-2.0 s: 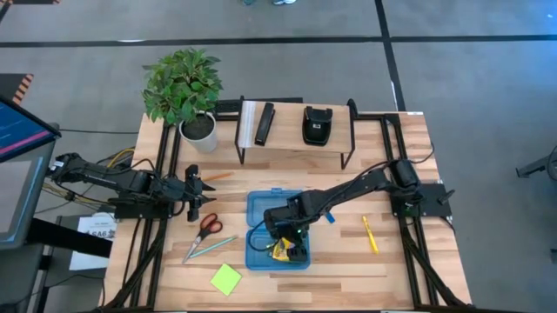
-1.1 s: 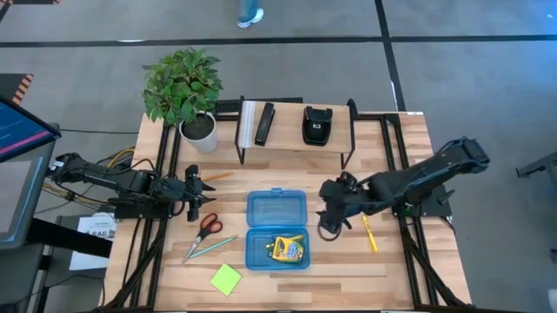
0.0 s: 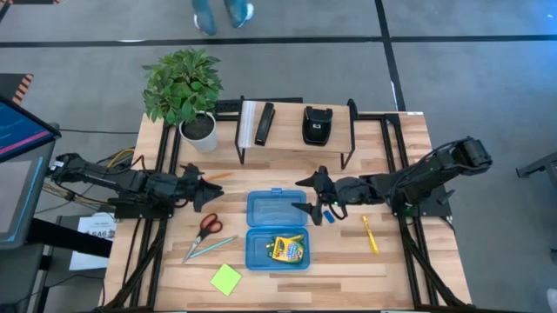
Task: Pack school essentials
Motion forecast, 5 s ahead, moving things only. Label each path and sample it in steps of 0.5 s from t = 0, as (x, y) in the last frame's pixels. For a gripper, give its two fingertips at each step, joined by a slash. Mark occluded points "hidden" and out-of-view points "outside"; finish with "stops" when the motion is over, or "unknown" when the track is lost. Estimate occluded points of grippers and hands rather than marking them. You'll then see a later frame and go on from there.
orange pencil: (210, 178) (210, 178) (210, 178) (210, 178) (210, 178) (210, 178) (211, 186) (225, 212) (256, 230) (269, 233) (276, 234)
robot's left gripper: (222, 188)/(224, 192) (211, 177)/(213, 181) (208, 175)/(214, 184) (208, 174)/(215, 183) (210, 178)/(214, 184) (212, 179)/(212, 180) (214, 184)/(214, 184) (238, 211)/(238, 211) (262, 233)/(262, 233) (275, 233)/(275, 233) (279, 231)/(279, 234)
robot's right gripper: (291, 204)/(296, 183) (290, 204)/(294, 183) (290, 204)/(294, 183) (290, 204)/(295, 183) (291, 204)/(295, 183) (291, 204)/(295, 183) (291, 204)/(295, 183) (292, 202)/(296, 181) (309, 203)/(312, 179) (316, 204)/(322, 179) (316, 204)/(322, 179)

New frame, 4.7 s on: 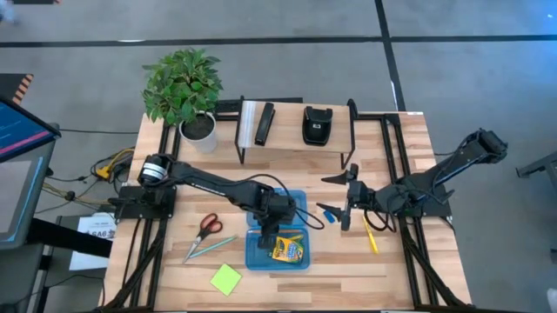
robot's left gripper: (276, 231)/(276, 232) (280, 230)/(279, 234) (257, 209)/(257, 215) (223, 204)/(225, 209) (213, 207)/(216, 214) (204, 209)/(209, 218) (201, 214)/(207, 222) (201, 220)/(208, 228) (207, 221)/(212, 229) (208, 221)/(211, 226) (218, 220)/(219, 222)

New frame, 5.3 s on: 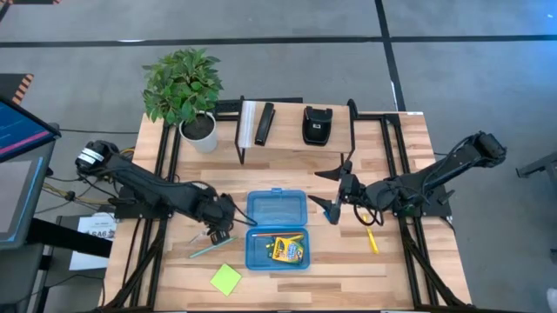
red-handled scissors: (213, 228) (242, 225) (267, 235) (279, 247) (279, 253) stops
robot's left gripper: (224, 220)/(225, 221) (254, 214)/(255, 216) (287, 230)/(286, 232) (294, 237)/(293, 243) (300, 235)/(298, 242) (298, 220)/(297, 228) (292, 213)/(291, 221) (291, 214)/(290, 222) (270, 206)/(270, 213) (252, 208)/(251, 215) (252, 209)/(251, 216)
robot's right gripper: (308, 196)/(315, 174) (318, 194)/(323, 169) (330, 186)/(335, 160) (330, 186)/(335, 161) (330, 186)/(335, 161) (330, 185)/(335, 160) (329, 183)/(335, 159) (325, 178)/(334, 158) (334, 186)/(345, 170) (333, 207)/(344, 191) (325, 218)/(335, 202)

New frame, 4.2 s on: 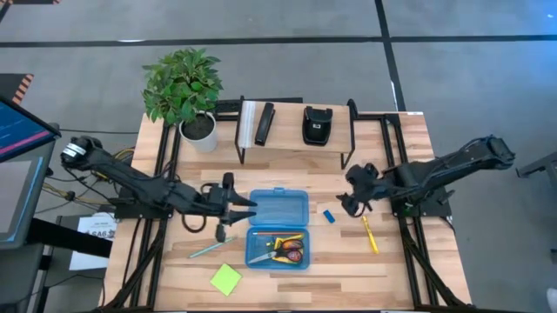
blue eraser: (329, 217) hidden hidden hidden hidden hidden (278, 217) (269, 230) (262, 241) stops
robot's left gripper: (258, 204)/(257, 211) (252, 208)/(251, 215) (252, 210)/(251, 216) (252, 210)/(251, 217) (252, 210)/(251, 217) (252, 210)/(251, 217) (239, 213)/(238, 220) (224, 200)/(223, 207) stops
robot's right gripper: (336, 196)/(347, 181) (331, 210)/(343, 195) (323, 220)/(333, 204) (327, 219)/(336, 206) (332, 214)/(335, 208) (317, 213)/(319, 210) (281, 218)/(282, 214) (264, 236)/(264, 232) (264, 247)/(264, 242) (267, 244)/(268, 231) (290, 229)/(293, 215)

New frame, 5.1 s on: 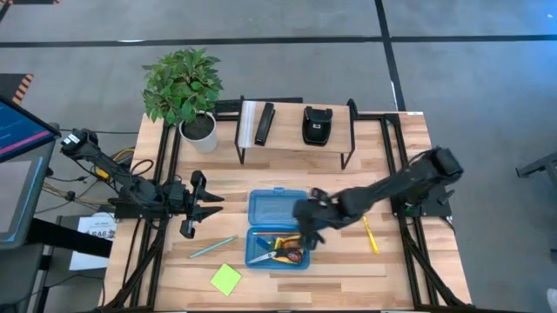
yellow pen: (370, 234) (370, 234) (370, 235) (371, 235) (368, 236) (341, 229) (296, 217) (284, 228) (282, 235) stops
robot's left gripper: (224, 200)/(223, 207) (224, 200)/(223, 207) (223, 209)/(221, 216) (222, 211)/(219, 218) (222, 212)/(219, 218) (222, 211)/(220, 218) (223, 212)/(220, 219) (223, 212)/(221, 219) (224, 213)/(221, 219) (224, 213)/(222, 220) (227, 220)/(225, 226)
robot's right gripper: (297, 229)/(300, 215) (351, 226)/(361, 218) (366, 235)/(377, 229) (364, 241)/(373, 236) (369, 238)/(370, 237) (341, 235)/(342, 233) (296, 219)/(297, 218) (288, 230)/(288, 228) (288, 237)/(288, 233) (287, 240)/(287, 229) (294, 249)/(295, 238)

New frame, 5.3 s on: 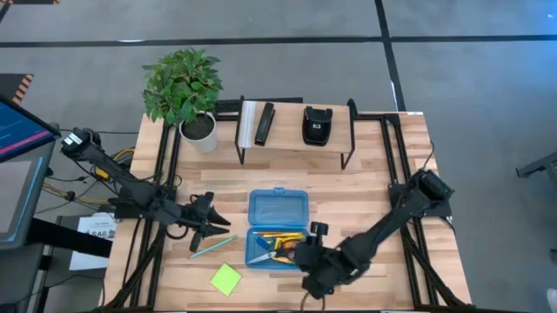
teal pen: (213, 247) (213, 247) (213, 247) (213, 247) (213, 247) (212, 250) (241, 243) (265, 239) (271, 240) stops
robot's left gripper: (230, 225)/(229, 231) (225, 238)/(224, 245) (216, 239)/(217, 247) (214, 244)/(215, 250) (214, 246)/(215, 247) (217, 249)/(217, 249) (241, 242)/(241, 242) (265, 238)/(265, 238) (273, 233)/(273, 233) (277, 235)/(277, 235) (277, 231)/(276, 239)
robot's right gripper: (296, 253)/(298, 241) (299, 264)/(301, 253) (296, 263)/(299, 252) (294, 260)/(296, 249) (292, 261)/(294, 251) (291, 262)/(293, 252) (294, 271)/(295, 261) (307, 260)/(309, 250) stops

